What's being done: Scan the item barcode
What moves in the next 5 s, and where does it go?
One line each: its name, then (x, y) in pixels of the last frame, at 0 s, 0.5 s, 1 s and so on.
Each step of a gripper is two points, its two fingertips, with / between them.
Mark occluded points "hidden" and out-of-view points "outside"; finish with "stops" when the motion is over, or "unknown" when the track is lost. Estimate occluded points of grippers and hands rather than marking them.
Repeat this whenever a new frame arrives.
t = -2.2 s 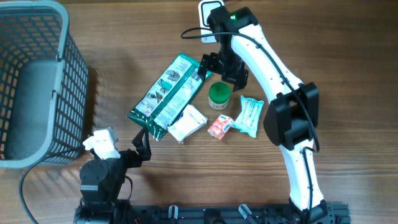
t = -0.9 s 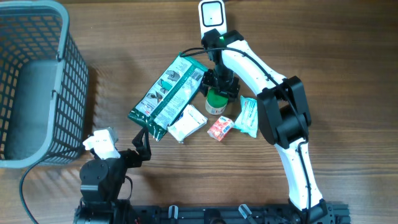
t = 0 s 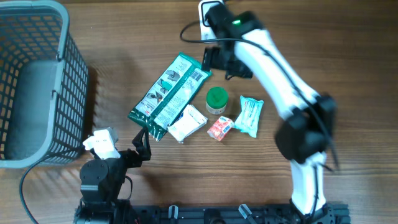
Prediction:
small jar with green lid: (216, 101) (216, 101) (216, 101) (216, 101) (224, 106) (217, 108) (209, 111) (203, 117) (202, 120) (202, 108) (208, 90)
small red and white packet: (221, 128) (221, 128) (221, 128) (221, 128) (224, 138) stops
robot's right gripper: (210, 67)/(240, 73) (205, 86)/(236, 89) (201, 93)/(230, 98) (204, 105)/(228, 108) (214, 109)/(233, 112) (206, 100)/(224, 107) (196, 114)/(215, 123) (190, 117)/(209, 128) (188, 125)/(208, 134) (184, 112)/(203, 121) (200, 87)/(217, 95)

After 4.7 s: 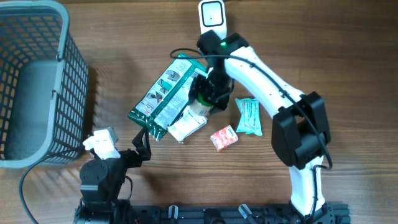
small jar with green lid: (203, 103) (211, 81) (235, 62) (287, 76) (263, 84) (234, 70) (233, 63) (242, 52) (231, 40) (220, 28) (210, 17)
robot's right gripper: (191, 104)/(209, 112) (199, 80)/(217, 87) (224, 67)/(246, 71) (266, 81)/(291, 85) (245, 85)/(262, 88) (220, 71)/(234, 75) (219, 64)/(233, 66) (227, 51)/(242, 55) (223, 53)/(238, 56) (211, 31)/(225, 34) (196, 20)/(211, 20)

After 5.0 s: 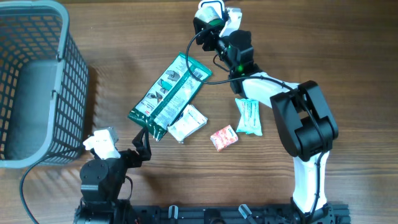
small jar with green lid: (210, 17) (208, 9) (239, 10) (344, 51) hidden hidden (397, 113) stops
small teal packet: (249, 116) (249, 116) (249, 116) (249, 116) (249, 116) (249, 116) (249, 116) (249, 117) (249, 117) (244, 115) (223, 107)
robot's right gripper: (196, 20)/(211, 20) (195, 9)/(210, 10) (223, 10)/(238, 14) (345, 46)/(356, 62) outside outside outside (264, 69)/(296, 81) (238, 116)/(261, 114) (251, 113)/(252, 113) (205, 106)/(206, 107)

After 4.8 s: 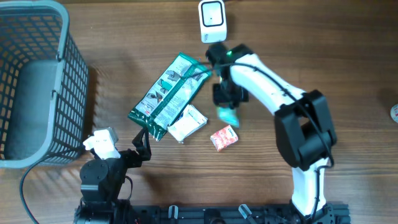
small teal packet: (228, 109) (216, 104) (210, 100) (214, 92) (212, 27) hidden hidden (367, 55) (383, 70) (386, 73) (386, 73)
robot's right gripper: (225, 108)/(226, 108) (212, 98)/(213, 99) (209, 99)/(210, 100) (214, 92)/(214, 92) (212, 26)/(213, 26) (213, 8)/(214, 7) (243, 12)/(244, 12) (385, 48)/(386, 48) (353, 36)/(374, 56) (257, 68)/(281, 84) (222, 107)/(245, 104)

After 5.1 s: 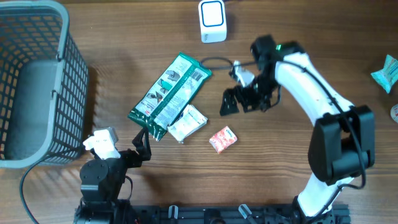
small red and white packet: (223, 140) (223, 140) (220, 148) (221, 145) (218, 137) (215, 129) (199, 76) (208, 30) (210, 8) (208, 3) hidden
robot's right gripper: (222, 116)/(244, 113) (218, 127)/(238, 124) (213, 141)/(225, 138) (226, 148)/(227, 148) (226, 136)/(227, 137) (222, 127)/(223, 128) (205, 71)/(205, 71) (218, 28)/(219, 28) outside (215, 1)/(216, 1) outside

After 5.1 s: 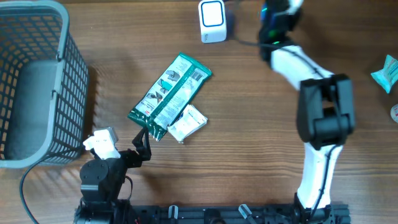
white sachet: (187, 123) (187, 123) (187, 123) (187, 123) (187, 123) (187, 124) (208, 123) (225, 123) (225, 121) (227, 117) (227, 117)
robot's right gripper: (300, 1)/(301, 1) (374, 58)/(381, 66) (316, 16)/(335, 37) (208, 85)/(231, 105) (169, 117)/(193, 134) (174, 125)/(194, 138) (213, 137)/(241, 129) (195, 133)/(208, 130) (218, 142)/(225, 142) (222, 124)/(250, 134) (229, 100)/(235, 127)

